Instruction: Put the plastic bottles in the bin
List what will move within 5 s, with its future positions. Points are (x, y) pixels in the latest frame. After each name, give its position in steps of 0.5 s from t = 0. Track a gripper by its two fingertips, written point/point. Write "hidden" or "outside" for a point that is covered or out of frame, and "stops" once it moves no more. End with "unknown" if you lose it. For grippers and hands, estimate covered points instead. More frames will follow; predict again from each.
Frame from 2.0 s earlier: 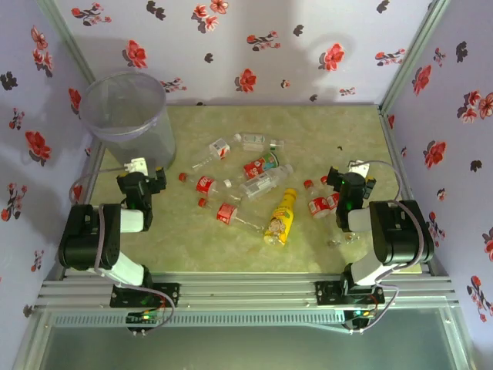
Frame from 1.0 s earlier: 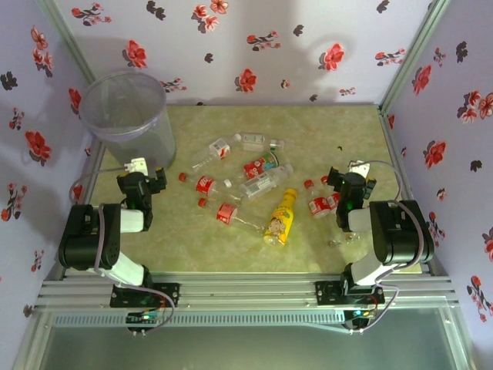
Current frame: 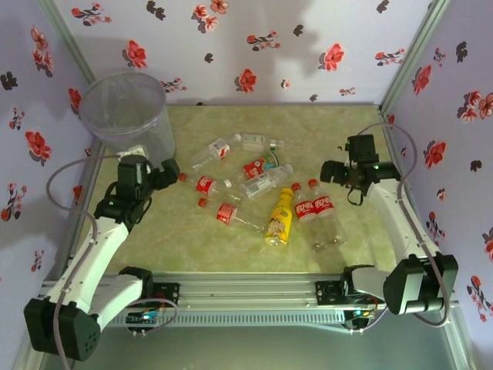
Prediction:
clear cola bottle with red label: (327, 214) (327, 214) (327, 215) (334, 210) (318, 177) (290, 173) (273, 167) (239, 137) (154, 74) (133, 76) (136, 91)
robot's left gripper: (144, 173)/(171, 163) (166, 184)/(190, 174) (168, 187)/(191, 175) (175, 188)/(198, 178) (231, 174)/(250, 173) (265, 183)/(281, 187) (269, 183)/(277, 185) (255, 154)/(264, 156) (157, 83)/(167, 81) (131, 93)/(141, 90) (136, 112)/(145, 110)
robot's right gripper: (328, 173)/(355, 179) (315, 194)/(334, 198) (315, 199)/(334, 203) (323, 197)/(338, 200) (310, 158)/(323, 164) (267, 152)/(277, 159) (263, 150)/(274, 158) (310, 132)/(325, 146) (311, 162)/(330, 176) (312, 169)/(333, 182) (313, 171)/(334, 183)

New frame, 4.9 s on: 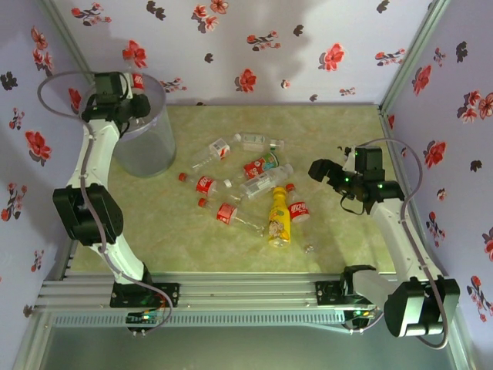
clear cola bottle with red label: (136, 89) (139, 99) (143, 110) hidden hidden hidden hidden hidden hidden hidden hidden
clear cola bottle with red label: (301, 219) (301, 219) (301, 219) (302, 219) (302, 218) (303, 218) (300, 205) (298, 193) (294, 184) (287, 182) (280, 177)
robot's left gripper: (133, 106)/(143, 104) (136, 115)/(145, 113) (133, 116)/(151, 113) (132, 118)/(153, 114) (118, 106)/(147, 102) (113, 116)/(145, 110) (169, 158)/(195, 155) (214, 176)/(236, 173) (264, 180)/(281, 182) (275, 187)/(289, 188) (280, 188)/(288, 188)
robot's right gripper: (313, 170)/(334, 182) (312, 173)/(334, 186) (312, 174)/(334, 186) (305, 187)/(328, 195) (294, 204)/(313, 207) (293, 204)/(311, 207) (293, 207)/(310, 210) (298, 189)/(313, 192) (281, 164)/(291, 170) (275, 163)/(284, 169) (273, 163)/(286, 172)

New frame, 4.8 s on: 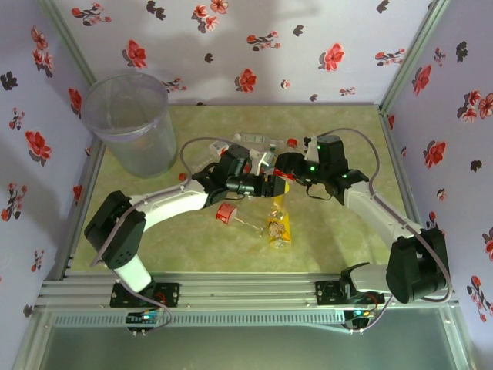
clear cola bottle with red label: (283, 181) (275, 172) (225, 109) (134, 76) (117, 86) (124, 94) (132, 101) (137, 109) (142, 117) stops
robot's left gripper: (279, 188)/(288, 188) (274, 182)/(282, 182) (230, 120)/(239, 120) (127, 85)/(139, 81) (113, 94)/(123, 90) (129, 114)/(139, 110) (135, 116)/(144, 111) (134, 115)/(146, 108) (132, 121)/(150, 111) (121, 118)/(146, 108) (109, 108)/(138, 100)
robot's right gripper: (274, 164)/(284, 170) (282, 160)/(301, 170) (309, 168)/(330, 179) (309, 177)/(331, 187) (308, 179)/(331, 189) (308, 181)/(330, 192) (307, 183)/(329, 194) (307, 184)/(329, 194) (307, 184)/(330, 194) (291, 197)/(313, 200) (275, 207)/(297, 208)

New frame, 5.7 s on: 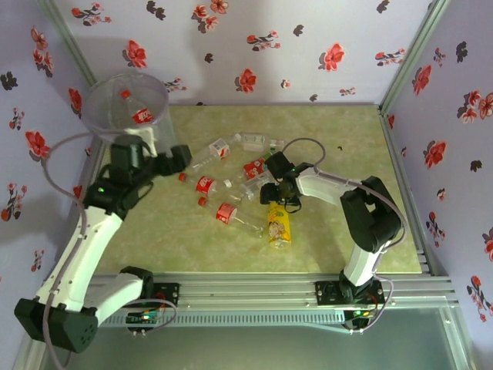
yellow bottle: (278, 219) (279, 218) (284, 212) (290, 201) (280, 196) (277, 194) (275, 181) (240, 115) (154, 76) (122, 82) (118, 99)
robot's left gripper: (159, 154)/(185, 148) (199, 185)/(221, 178) (216, 192)/(235, 185) (249, 193)/(266, 189) (275, 198)/(292, 198) (279, 199)/(289, 199) (275, 191)/(286, 191) (247, 122)/(260, 124) (146, 81)/(162, 77) (110, 89)/(126, 83) (113, 113)/(128, 107)
robot's right gripper: (267, 200)/(286, 201) (269, 200)/(284, 201) (278, 194)/(288, 195) (290, 174)/(299, 177) (277, 167)/(284, 170) (274, 165)/(285, 170) (291, 160)/(311, 169) (304, 164)/(324, 175) (304, 174)/(324, 184) (303, 180)/(324, 190) (302, 183)/(323, 193)

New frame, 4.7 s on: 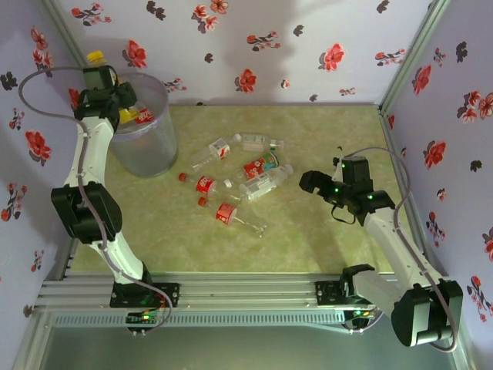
yellow bottle: (116, 89) (119, 106) (123, 112) (128, 122) (132, 126) stops
clear bottle with white label: (265, 182) (265, 182) (265, 182) (265, 182) (265, 182) (265, 182) (266, 182) (268, 180) (273, 176) (271, 173) (256, 162)
robot's left gripper: (110, 98)/(126, 91) (116, 118)/(131, 112) (116, 125)/(137, 117) (111, 121)/(138, 111) (104, 103)/(134, 93) (140, 113)/(172, 111) (162, 145)/(192, 146) (173, 156)/(202, 157) (215, 164)/(237, 170) (250, 177)/(265, 184) (260, 180)/(273, 184)
robot's right gripper: (304, 181)/(324, 191) (302, 183)/(323, 193) (303, 183)/(323, 193) (300, 180)/(320, 190) (285, 176)/(302, 187) (275, 174)/(290, 186) (266, 169)/(281, 183) (269, 169)/(280, 179) (273, 162)/(286, 167) (266, 165)/(279, 166) (256, 159)/(267, 159)

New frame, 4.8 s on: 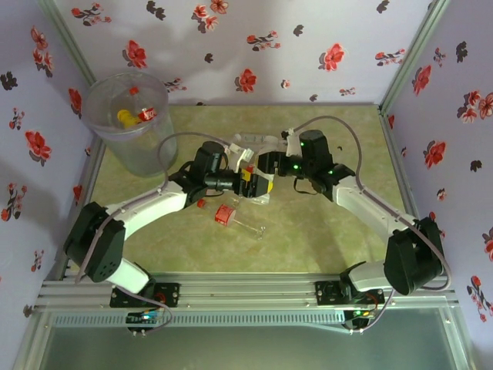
clear bottle with white label: (264, 171) (244, 149) (224, 126) (204, 103) (133, 81) (106, 88) (111, 103) (113, 106) (115, 105) (119, 109) (123, 115)
robot's left gripper: (258, 179)/(272, 185) (262, 180)/(270, 182) (256, 178)/(265, 180) (200, 116)/(212, 117) (110, 87)/(125, 83) (107, 108)/(121, 102) (111, 119)/(125, 114) (109, 123)/(135, 115) (113, 101)/(126, 98) (133, 124)/(133, 124) (138, 129)/(138, 129)
robot's right gripper: (258, 161)/(270, 161) (255, 158)/(267, 158) (279, 151)/(299, 155) (297, 169)/(318, 178) (294, 172)/(315, 181) stops

